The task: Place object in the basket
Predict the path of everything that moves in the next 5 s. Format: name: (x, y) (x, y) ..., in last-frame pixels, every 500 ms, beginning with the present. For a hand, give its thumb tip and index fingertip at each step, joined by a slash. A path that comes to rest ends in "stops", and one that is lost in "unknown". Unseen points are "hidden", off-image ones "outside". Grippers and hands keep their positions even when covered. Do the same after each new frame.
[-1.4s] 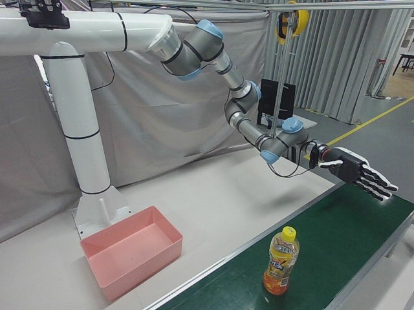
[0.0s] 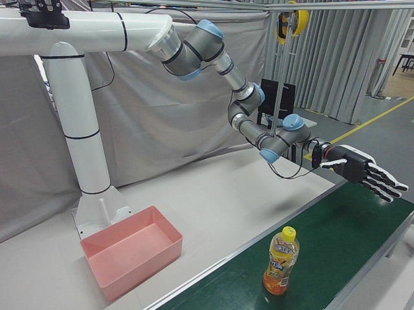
iced tea bottle with yellow cap: (281, 262) (281, 262) (281, 262) (281, 262) (281, 262) (281, 262) (281, 262) (281, 262) (279, 256) (276, 248) (269, 241)
five-fingered robot hand: (321, 165)/(408, 188) (311, 174)/(397, 201) (300, 183)/(387, 215) (288, 196)/(375, 235) (275, 210)/(362, 255) (265, 219)/(353, 270) (257, 224)/(347, 281) (249, 230)/(341, 292) (251, 233)/(318, 281) (255, 236)/(293, 266) (253, 237)/(267, 252)

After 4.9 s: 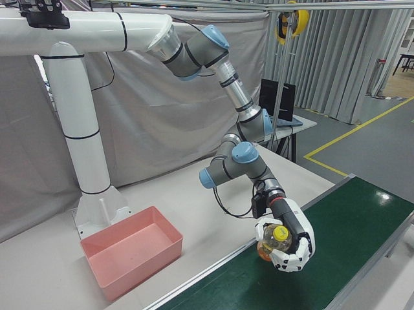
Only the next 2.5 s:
iced tea bottle with yellow cap: (274, 242) (240, 232) (206, 222) (153, 215) (119, 218) (115, 222)
five-fingered robot hand: (258, 238)/(272, 253) (223, 227)/(234, 242) (188, 215)/(196, 232) (137, 208)/(141, 224) (105, 210)/(106, 226) (102, 216)/(102, 231)

